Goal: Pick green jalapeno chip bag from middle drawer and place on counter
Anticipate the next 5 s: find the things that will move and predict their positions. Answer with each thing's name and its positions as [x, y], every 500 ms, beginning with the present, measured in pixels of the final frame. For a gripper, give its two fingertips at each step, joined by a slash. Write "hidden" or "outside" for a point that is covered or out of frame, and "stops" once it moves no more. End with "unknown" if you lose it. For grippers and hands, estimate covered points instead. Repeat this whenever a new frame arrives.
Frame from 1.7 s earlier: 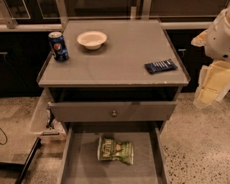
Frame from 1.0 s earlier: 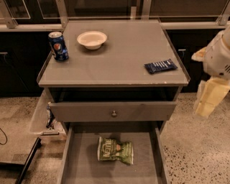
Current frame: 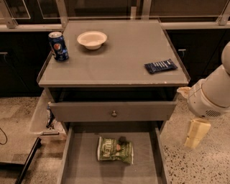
robot gripper: [178, 91]/[188, 148] [172, 96]/[181, 151] [160, 105]/[166, 158] [148, 116]/[151, 166] [143, 123]/[146, 171] [140, 127]/[141, 172] [136, 131]/[135, 174] [132, 134]/[131, 176] [130, 136]/[129, 176] [129, 137]/[128, 177] [127, 137]/[124, 175]

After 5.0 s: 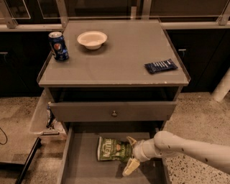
green jalapeno chip bag: [115, 151] [115, 151] [115, 151] [114, 151] [113, 151] [114, 152] [115, 152] [120, 148] [125, 142] [129, 138] [129, 135]
robot gripper: [127, 137]/[124, 175] [126, 138]/[123, 174] [124, 139]/[121, 170] [122, 142]/[120, 164] [120, 144]/[118, 158] [121, 145]/[119, 158] [122, 147]/[120, 158] [128, 143]/[126, 154] [134, 137]/[132, 149] [138, 131]/[136, 145] [137, 128]/[137, 143]

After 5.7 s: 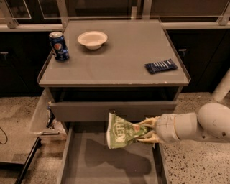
green jalapeno chip bag: [129, 132] [125, 112] [125, 84] [125, 68] [123, 60] [120, 48] [121, 43] [123, 46] [125, 50] [126, 52] [126, 52]
robot gripper: [137, 124]/[138, 140] [134, 102]/[135, 119] [136, 73]/[135, 91] [138, 57]/[136, 76] [135, 50]/[133, 68] [133, 39]/[129, 55] [134, 36]/[129, 51] [135, 39]/[130, 54] [137, 43]/[131, 56] [138, 45]/[132, 58] [138, 45]/[132, 58]

